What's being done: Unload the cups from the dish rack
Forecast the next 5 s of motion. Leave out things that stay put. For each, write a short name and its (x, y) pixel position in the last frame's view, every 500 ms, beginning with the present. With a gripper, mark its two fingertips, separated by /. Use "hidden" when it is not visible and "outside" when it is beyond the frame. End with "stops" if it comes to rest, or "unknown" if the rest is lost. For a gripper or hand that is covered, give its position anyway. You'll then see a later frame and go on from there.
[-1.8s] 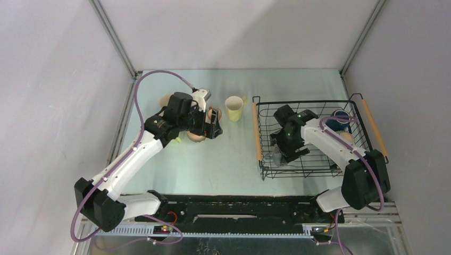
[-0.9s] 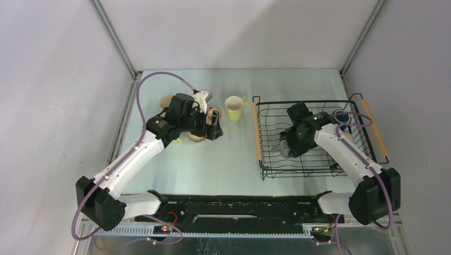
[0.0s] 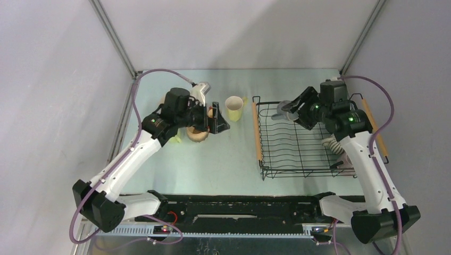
small grey-blue mug: (285, 110) (266, 102) (250, 105) (244, 106) (242, 107) (241, 108) (240, 109) (232, 116) (225, 124) (221, 127) (219, 129)
robot's left gripper: (213, 122)/(229, 126) (215, 111)/(228, 114) (221, 97)/(229, 104) (230, 99)/(234, 104) (238, 104)/(238, 107) (241, 109)/(241, 109) (241, 110)/(241, 110) (238, 115)/(238, 115) (228, 123)/(228, 123) (226, 127)/(226, 127) (225, 130)/(225, 130)
robot's right gripper: (284, 108)/(294, 119) (268, 102)/(276, 107) (254, 106)/(259, 109) (249, 107)/(253, 110) (246, 108)/(249, 111) (244, 110)/(247, 112) (241, 111)/(250, 113) (253, 107)/(265, 110) (263, 112)/(279, 115) (267, 117)/(283, 120) (268, 122)/(285, 124)

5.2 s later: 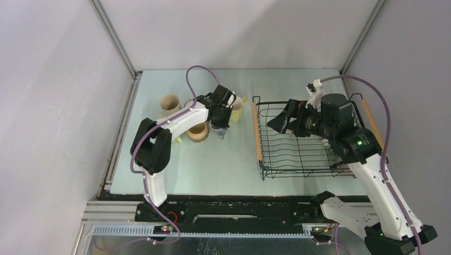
robot's left gripper: (226, 128)/(226, 128) (221, 129)/(226, 130) (216, 124)/(234, 129) (213, 117)/(231, 122) (211, 132)/(228, 139) stops
robot's right gripper: (269, 123)/(285, 125) (269, 125)/(286, 127) (271, 124)/(288, 128) (280, 121)/(300, 128) (300, 118)/(317, 132) (317, 124)/(325, 137) (326, 129)/(331, 142) (324, 136)/(329, 146) (325, 143)/(326, 146) stops

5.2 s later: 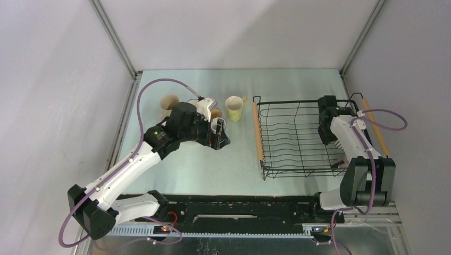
striped round mug: (340, 140) hidden hidden (308, 107) (286, 91) (276, 87) (268, 82) (261, 79) (259, 82) (255, 86) (242, 96)
robot's left gripper: (213, 134)/(229, 141) (214, 134)/(230, 141) (222, 128)/(238, 133) (240, 111)/(254, 111) (253, 97)/(260, 90) (258, 90)/(261, 82) (261, 82)/(258, 75) (259, 78)/(255, 74) (257, 77)/(257, 77) (260, 79)/(260, 79) (251, 91)/(251, 91)
robot's right gripper: (326, 139)/(328, 143) (324, 137)/(326, 141) (318, 133)/(320, 136) (296, 121)/(300, 123) (275, 109)/(278, 111) (267, 106)/(270, 107) (261, 103)/(263, 104) (255, 101)/(256, 102) (253, 102)/(254, 103) (252, 100)/(262, 105) (264, 108)/(277, 112)

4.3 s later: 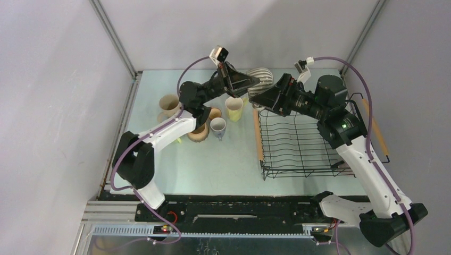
striped round mug: (259, 83) (246, 93) (226, 111) (197, 140) (181, 157) (181, 159) (183, 158) stops
robot's left gripper: (260, 79)/(260, 79) (256, 85)/(256, 85) (235, 110)/(235, 110) (207, 141)/(207, 141) (191, 154)/(192, 154) (192, 156)/(192, 156) (194, 155)/(194, 155) (192, 154)/(197, 153) (187, 155)/(200, 150) (187, 153)/(204, 149) (192, 136)/(209, 136)
robot's right gripper: (250, 99)/(259, 104) (260, 106)/(273, 110) (267, 112)/(282, 117) (267, 115)/(283, 119) (265, 115)/(282, 119) (263, 117)/(280, 121) (261, 118)/(278, 121) (260, 119)/(277, 123) (261, 119)/(278, 122) (264, 119)/(283, 123) (288, 114)/(307, 124)

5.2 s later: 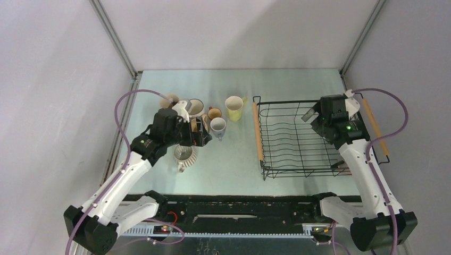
pink mug with black handle: (346, 162) (346, 162) (346, 162) (346, 162) (346, 162) (345, 161) (343, 159) hidden hidden (309, 104) (281, 101)
robot's left gripper: (193, 136)/(211, 137) (197, 139)/(214, 141) (200, 141)/(217, 144) (200, 142)/(218, 145) (200, 142)/(218, 145) (200, 142)/(218, 145) (200, 142)/(218, 145) (201, 141)/(218, 144) (203, 137)/(221, 138) (210, 131)/(225, 131) (223, 120)/(234, 117)
robot's right gripper: (307, 118)/(324, 133) (335, 133)/(348, 152) (342, 145)/(352, 164) (337, 146)/(345, 164) (332, 153)/(339, 168) (334, 160)/(335, 162) (330, 158)/(332, 161) (328, 149)/(329, 151) (320, 135)/(322, 137) (299, 117)/(302, 119) (271, 117)/(273, 118)

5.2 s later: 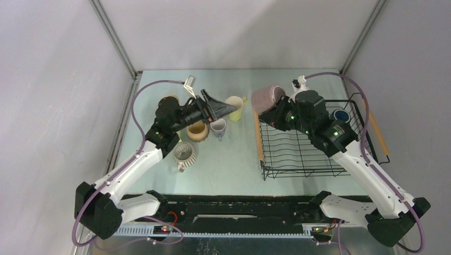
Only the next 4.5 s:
pink mug with black handle: (268, 99) (256, 99) (247, 98) (243, 99) (237, 108) (225, 122) (212, 137) (206, 147) (206, 153) (207, 155)
robot's left gripper: (229, 111)/(236, 108) (239, 104)/(239, 99) (243, 100)/(240, 98) (241, 99)/(241, 99) (242, 106)/(242, 106) (230, 125)/(230, 125) (215, 145)/(215, 145) (214, 151)/(215, 151) (214, 156)/(214, 156) (215, 159)/(215, 159)
robot's right gripper: (261, 117)/(263, 118) (248, 118)/(250, 118) (240, 117)/(242, 118) (235, 115)/(241, 118) (241, 113)/(256, 117) (254, 114)/(271, 117) (258, 114)/(276, 118) (259, 114)/(278, 117) stops

